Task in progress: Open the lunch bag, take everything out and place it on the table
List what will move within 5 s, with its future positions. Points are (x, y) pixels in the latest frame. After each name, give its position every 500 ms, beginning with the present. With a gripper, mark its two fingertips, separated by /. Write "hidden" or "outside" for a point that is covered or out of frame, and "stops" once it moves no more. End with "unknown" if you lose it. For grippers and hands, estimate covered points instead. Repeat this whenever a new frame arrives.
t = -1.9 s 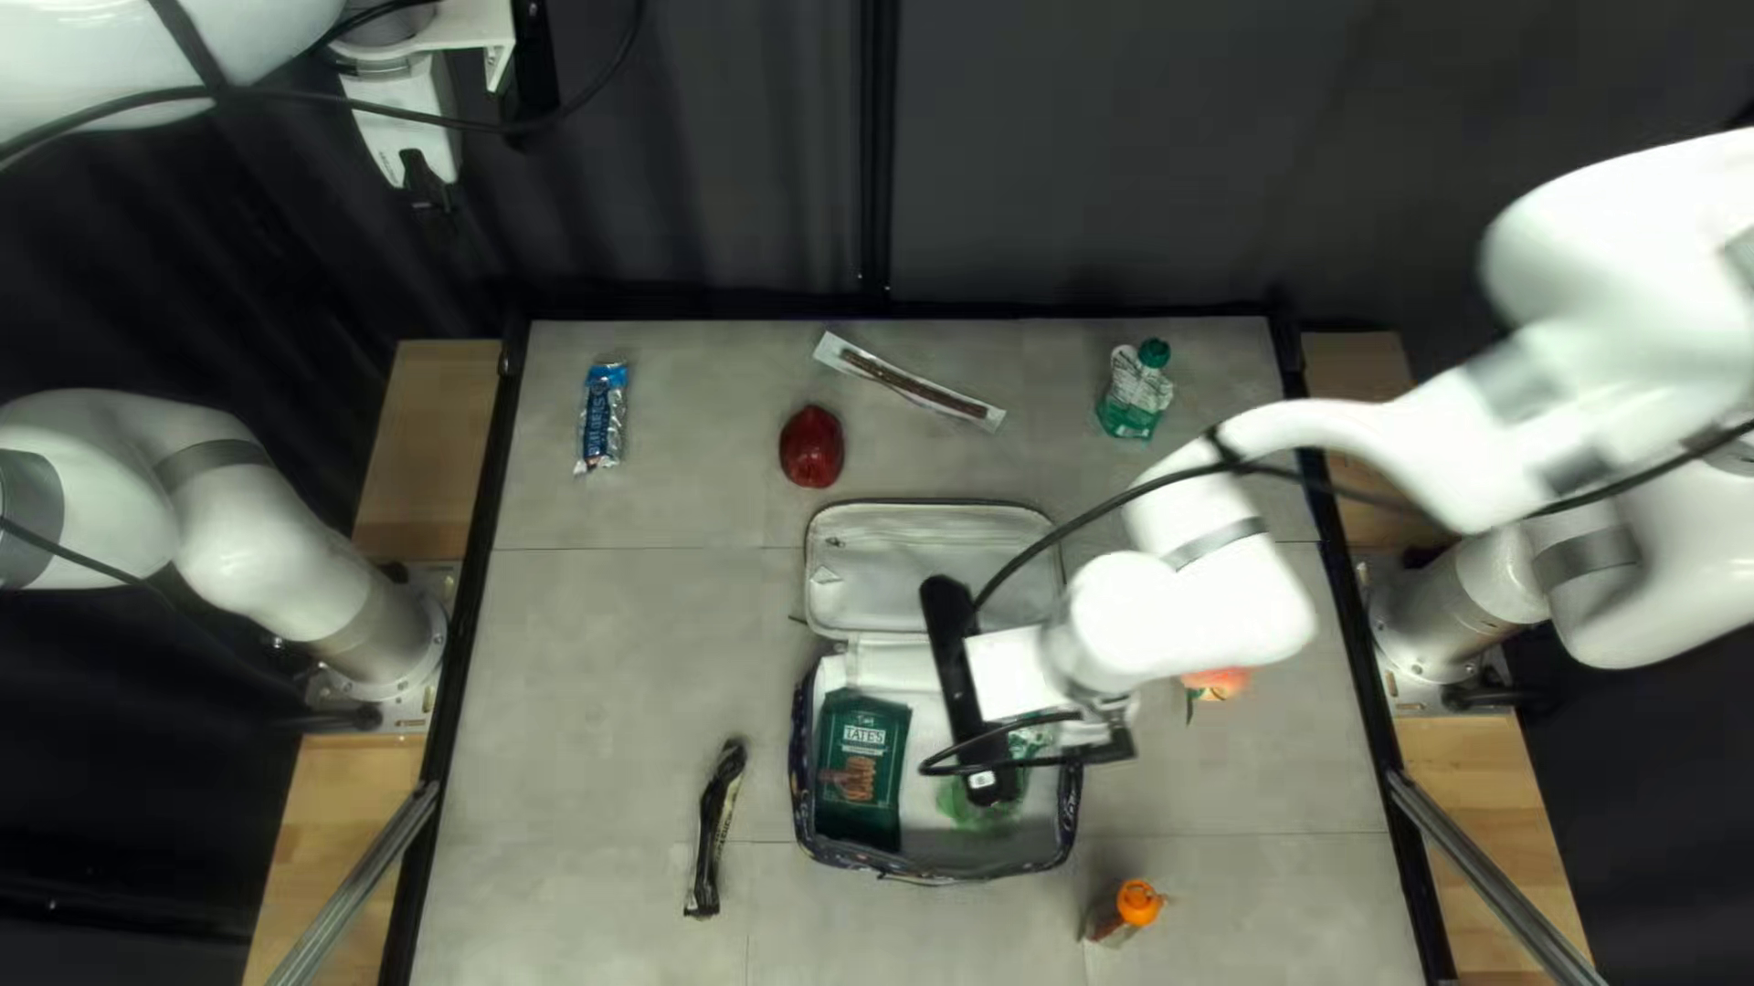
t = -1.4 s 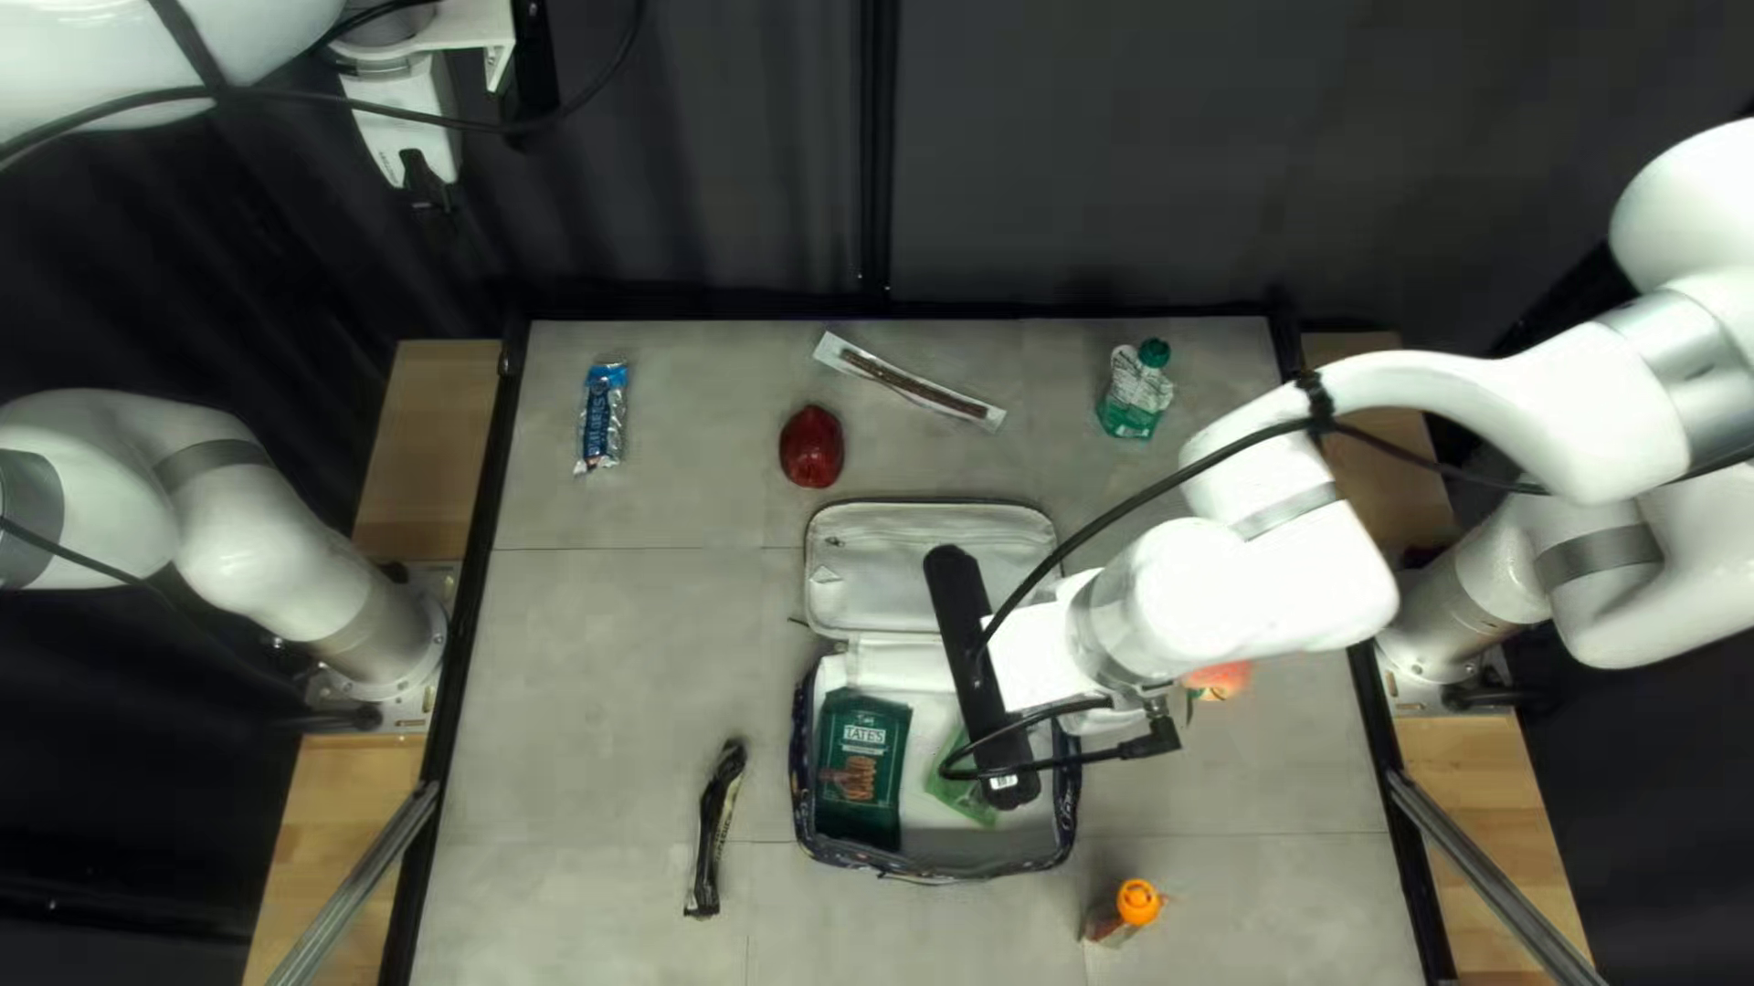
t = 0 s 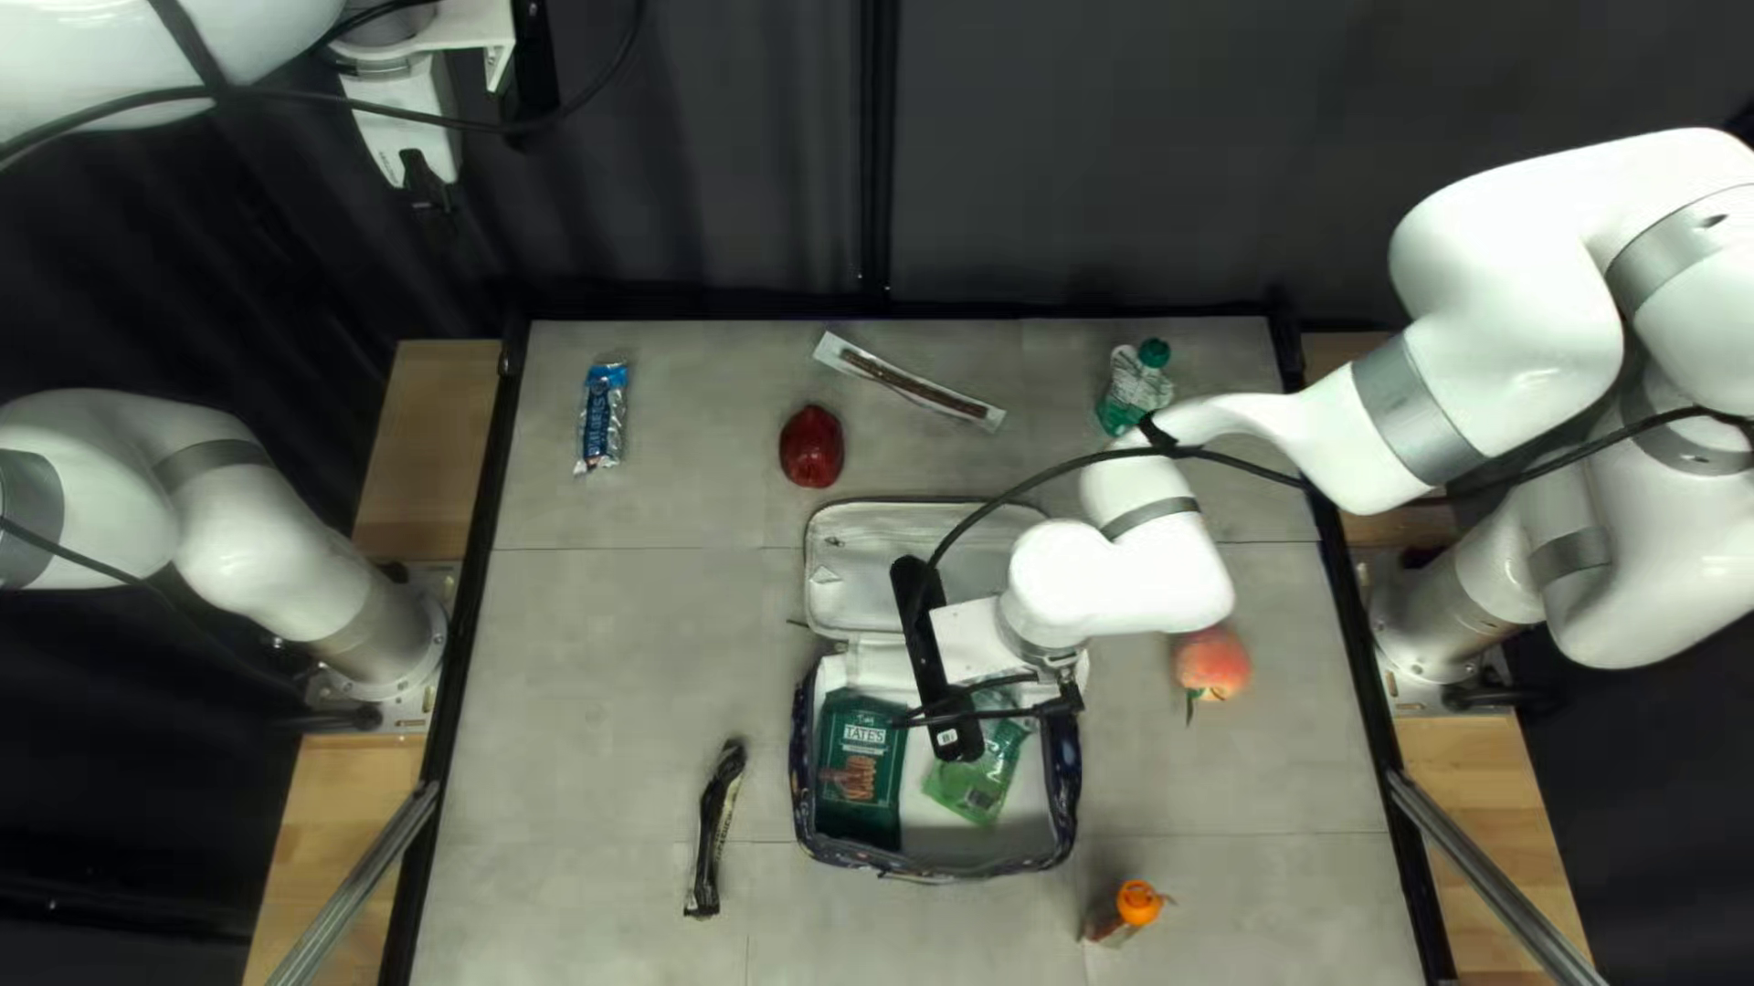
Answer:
light green squeeze pouch: (978, 770) (970, 746) (929, 698) hidden (952, 496) (1000, 419) (998, 395) (970, 399) (937, 408) (919, 413) (915, 422)
right gripper: (1009, 748)/(995, 704) (998, 719)/(990, 701) (970, 679)/(962, 663) (941, 578)/(933, 562) (976, 477)/(968, 460) (1017, 399)/(1009, 383) (1012, 379)/(1004, 362) (984, 380)/(976, 364) (951, 386)/(943, 370) (930, 391)/(922, 375) (926, 400)/(915, 381)

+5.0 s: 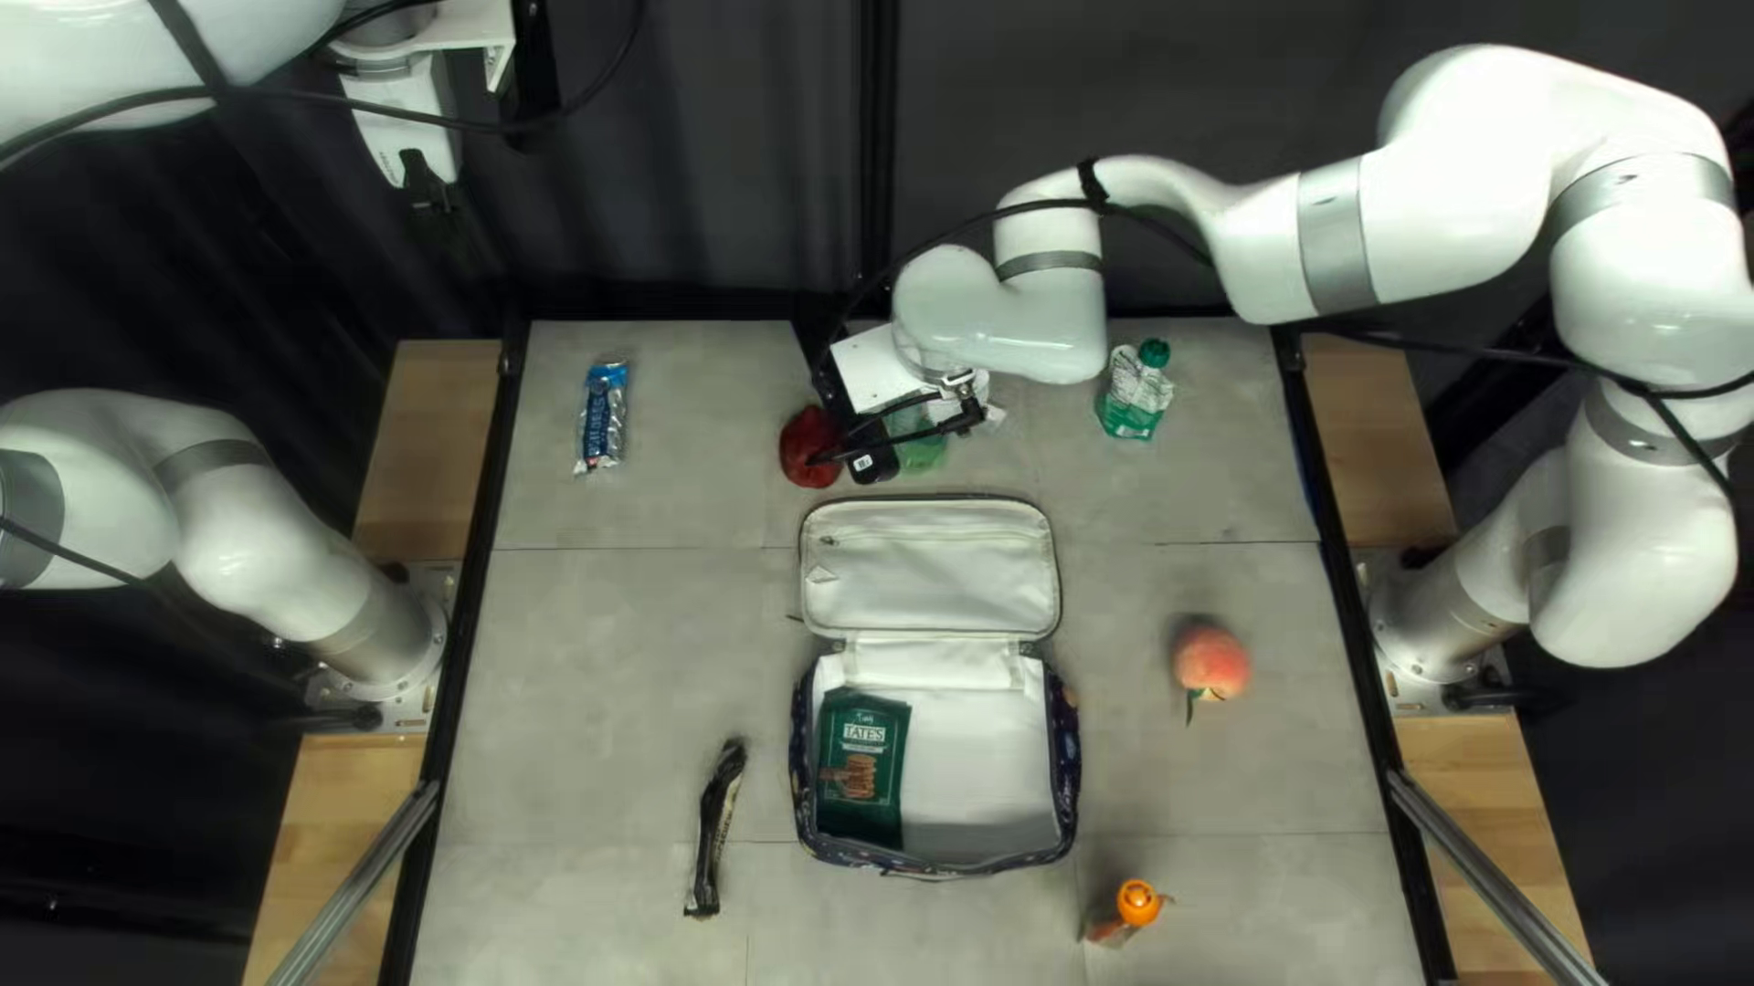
left gripper: (422, 219)/(441, 214) (422, 219)/(441, 214) (422, 219)/(441, 214) (422, 219)/(441, 214) (422, 219)/(441, 214) (444, 268)/(462, 259) (524, 441)/(534, 421) (688, 698)/(694, 662) (795, 787)/(801, 733) (847, 830)/(859, 761) (835, 833)/(871, 764)
right gripper: (926, 400)/(915, 381) (992, 452)/(960, 403) (1143, 551)/(1108, 504) (1238, 472)/(1200, 439) (1255, 433)/(1208, 426) (1279, 327)/(1225, 338) (1287, 300)/(1235, 313) stops

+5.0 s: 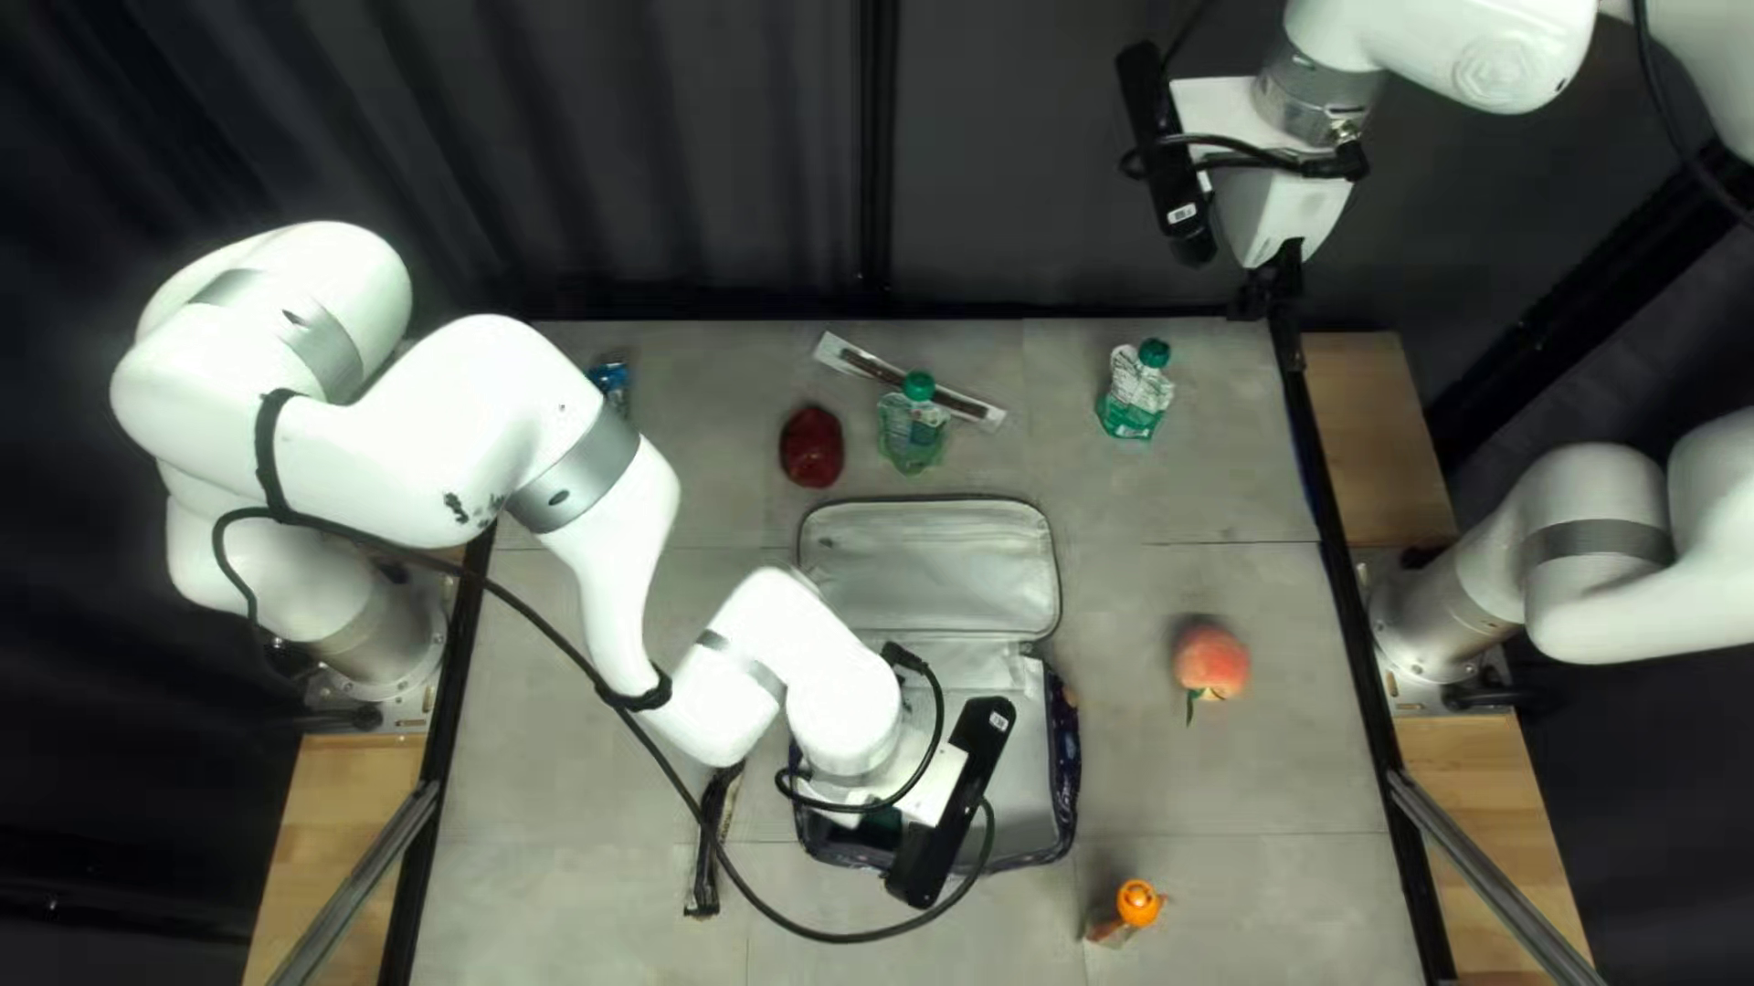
dark green snack packet: (861, 767) (860, 770) (855, 778) (855, 775) (855, 772) (855, 768) (861, 763) (864, 755) (819, 712) (703, 629) (639, 608)
left gripper: (833, 833)/(872, 764) (839, 819)/(880, 756) (847, 813)/(888, 753) (847, 802)/(888, 742) (847, 793)/(891, 736) (847, 784)/(895, 731) (854, 775)/(883, 745) (858, 768)/(877, 749) (811, 726)/(830, 707) (694, 637)/(711, 620) (630, 617)/(649, 599)

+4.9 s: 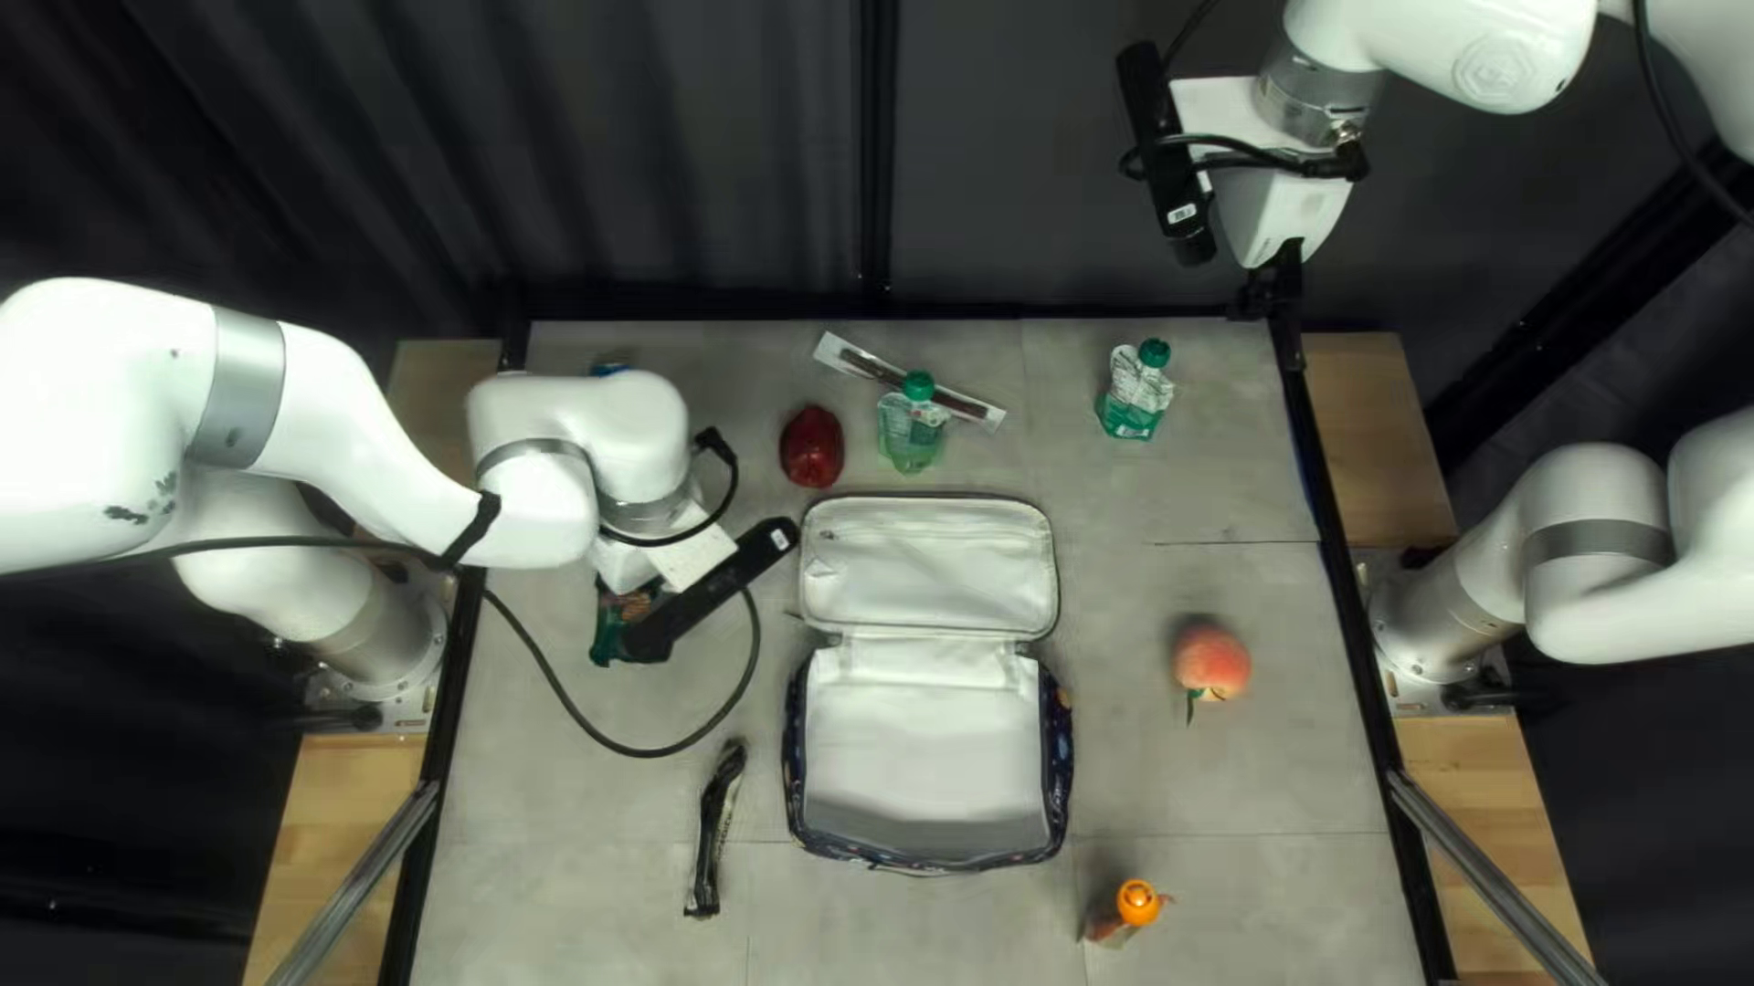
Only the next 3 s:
dark green snack packet: (641, 600) (633, 634) stops
left gripper: (633, 608)/(650, 592) (620, 645)/(647, 621) (556, 540)/(617, 499) (558, 456)/(588, 415) (484, 342)/(508, 309) (399, 271)/(436, 253) (378, 266)/(422, 257)

